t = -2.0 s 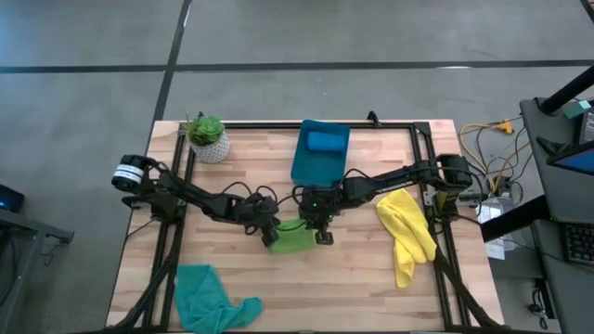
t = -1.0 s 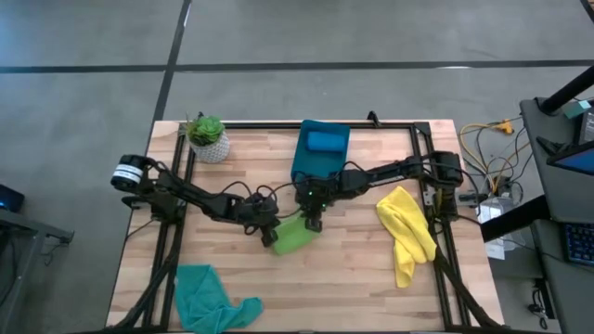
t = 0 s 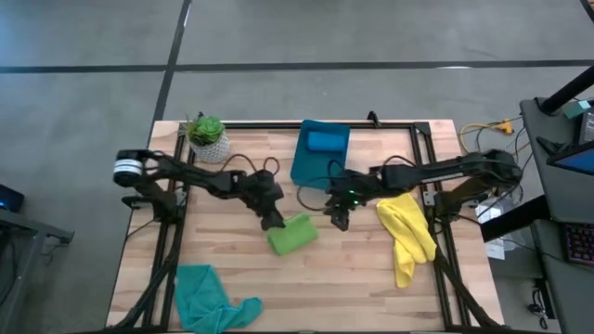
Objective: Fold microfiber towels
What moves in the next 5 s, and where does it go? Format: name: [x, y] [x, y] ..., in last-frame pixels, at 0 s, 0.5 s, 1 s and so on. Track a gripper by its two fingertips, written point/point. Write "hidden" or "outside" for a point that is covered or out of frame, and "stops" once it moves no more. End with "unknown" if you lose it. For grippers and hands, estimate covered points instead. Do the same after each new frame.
green microfiber towel: [292, 234] [301, 237] [302, 238] [304, 234] [303, 231] [302, 229] [303, 224] [304, 222] [304, 221] stops
robot's left gripper: [283, 220]/[285, 226] [287, 229]/[291, 235] [289, 236]/[290, 236] [296, 227]/[296, 227] [297, 221]/[297, 221] [291, 216]/[291, 216] [294, 216]/[294, 216] [294, 216]/[294, 216] [294, 216]/[294, 216] [293, 216]/[293, 216] [293, 198]/[294, 205]
robot's right gripper: [324, 213]/[326, 206] [342, 221]/[344, 216] [337, 218]/[338, 213] [331, 226]/[336, 222] [319, 235]/[324, 226] [322, 233]/[326, 221] [321, 223]/[327, 209] [314, 227]/[319, 214] [314, 219]/[319, 206] [316, 217]/[320, 204] [316, 224]/[320, 212]

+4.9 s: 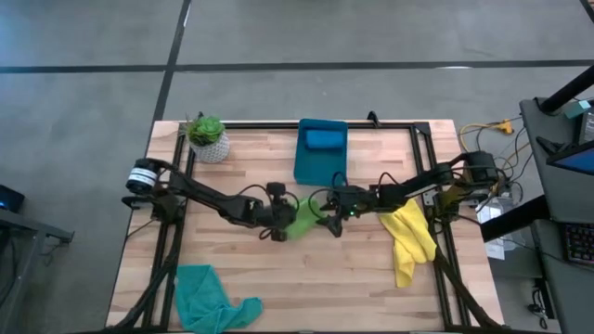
green microfiber towel: [303, 217] [304, 215] [300, 215] [303, 220] [306, 221] [310, 223] [313, 225] stops
robot's left gripper: [293, 205]/[293, 210] [293, 206]/[295, 216] [280, 209]/[284, 214] [286, 222]/[291, 225] [290, 223]/[295, 227] [293, 232]/[297, 235] [293, 233]/[298, 236] [293, 233]/[298, 236] [294, 233]/[298, 236] [295, 233]/[300, 236] [301, 222]/[307, 228]
robot's right gripper: [316, 222]/[320, 210] [318, 230]/[320, 218] [315, 227]/[323, 227] [316, 223]/[325, 229] [312, 224]/[322, 229] [308, 226]/[318, 230] [311, 229]/[321, 231] [314, 233]/[321, 234] [312, 231]/[318, 230] stops

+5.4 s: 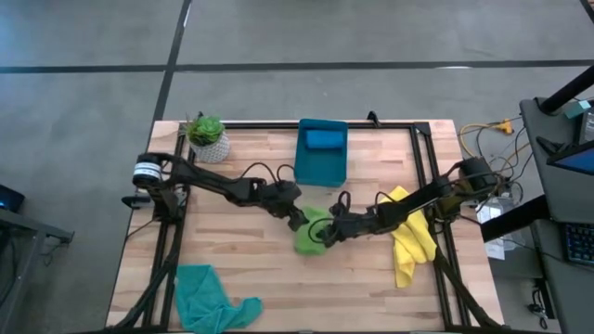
green microfiber towel: [314, 231] [324, 224] [326, 211] [326, 201] [320, 199] [319, 193] [318, 188] [318, 186] [318, 184] [319, 183] [312, 186]
robot's left gripper: [300, 212]/[308, 221] [302, 201]/[310, 210] [310, 199]/[314, 207] [306, 189]/[305, 191] [313, 185]/[308, 185] [315, 185]/[306, 186] [312, 185]/[302, 186] [315, 178]/[305, 179] [322, 183]/[317, 185] [321, 182]/[321, 182] [311, 185]/[311, 185]
robot's right gripper: [317, 234]/[317, 234] [327, 226]/[327, 226] [329, 216]/[329, 216] [333, 207]/[333, 207] [327, 205]/[327, 205] [326, 198]/[326, 198] [331, 185]/[331, 184] [329, 191]/[329, 190] [326, 189]/[326, 188] [327, 192]/[327, 191] [327, 196]/[330, 187]

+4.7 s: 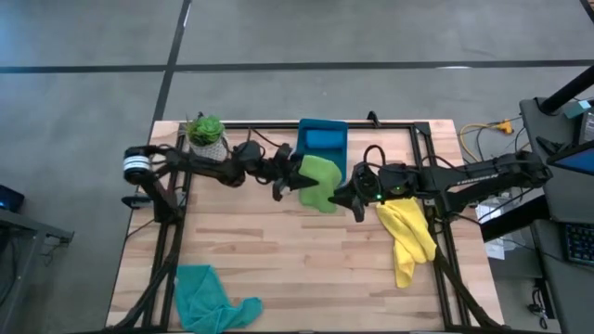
green microfiber towel: [319, 183] [311, 188] [302, 194] [292, 202] [292, 205] [292, 208] [306, 194] [314, 180] [327, 185] [333, 191] [338, 195]
robot's left gripper: [318, 181]/[318, 181] [310, 182]/[310, 182] [299, 201]/[299, 201] [288, 200]/[288, 200] [285, 205]/[285, 205] [283, 199]/[283, 200] [291, 176]/[290, 188] [301, 153]/[301, 169] [308, 163]/[308, 179] [310, 179]/[310, 189] [306, 178]/[306, 179]
robot's right gripper: [328, 198]/[330, 194] [325, 195]/[329, 186] [324, 195]/[328, 183] [314, 199]/[316, 182] [296, 218]/[293, 202] [298, 211]/[298, 210] [314, 188]/[314, 188] [319, 164]/[319, 164] [330, 171]/[330, 171] [336, 188]/[336, 188] [339, 186]/[339, 186]

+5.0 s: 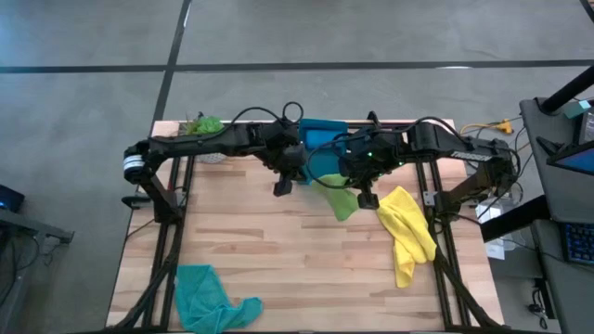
green microfiber towel: [338, 195] [338, 210] [330, 212] [323, 202] [314, 193] [307, 192] [316, 228] [329, 241] [329, 241] [329, 245] [321, 258]
robot's left gripper: [306, 178]/[306, 179] [316, 189]/[313, 202] [305, 202]/[305, 203] [280, 186]/[280, 186] [268, 170]/[268, 170] [262, 174]/[262, 174] [258, 186]/[258, 186] [292, 211]/[292, 213] [307, 229]/[308, 235] [298, 244]/[298, 244] [264, 245]/[264, 245]
robot's right gripper: [339, 186]/[339, 186] [339, 201]/[339, 201] [343, 204]/[343, 204] [353, 199]/[353, 199] [358, 205]/[358, 205] [351, 189]/[351, 189] [354, 203]/[354, 203] [347, 208]/[347, 208] [349, 208]/[349, 208] [355, 224]/[355, 224] [352, 263]/[352, 263]

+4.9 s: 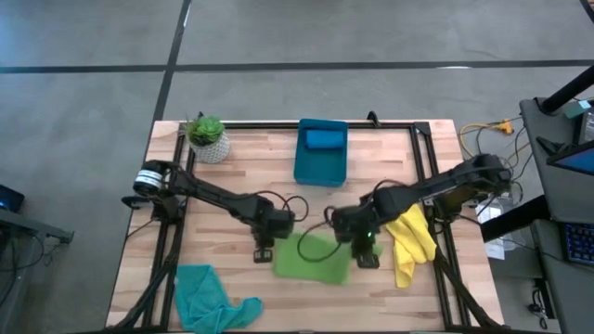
green microfiber towel: [320, 258] [323, 257] [326, 256] [325, 254] [307, 251] [292, 244] [285, 242] [290, 247] [299, 248] stops
robot's left gripper: [270, 245]/[270, 245] [269, 246]/[269, 246] [295, 250]/[295, 250] [278, 250]/[278, 250] [258, 243]/[258, 243] [248, 227]/[248, 227] [252, 216]/[252, 216] [248, 241]/[248, 241] [273, 253]/[273, 253] [306, 246]/[306, 246] [324, 217]/[324, 217]
robot's right gripper: [353, 258]/[353, 258] [360, 260]/[360, 260] [358, 250]/[358, 247] [354, 246]/[354, 236] [348, 255]/[348, 244] [341, 263]/[342, 252] [320, 262]/[322, 251] [333, 244]/[334, 240] [333, 227]/[334, 225] [335, 242]/[336, 240] [343, 243]/[344, 241]

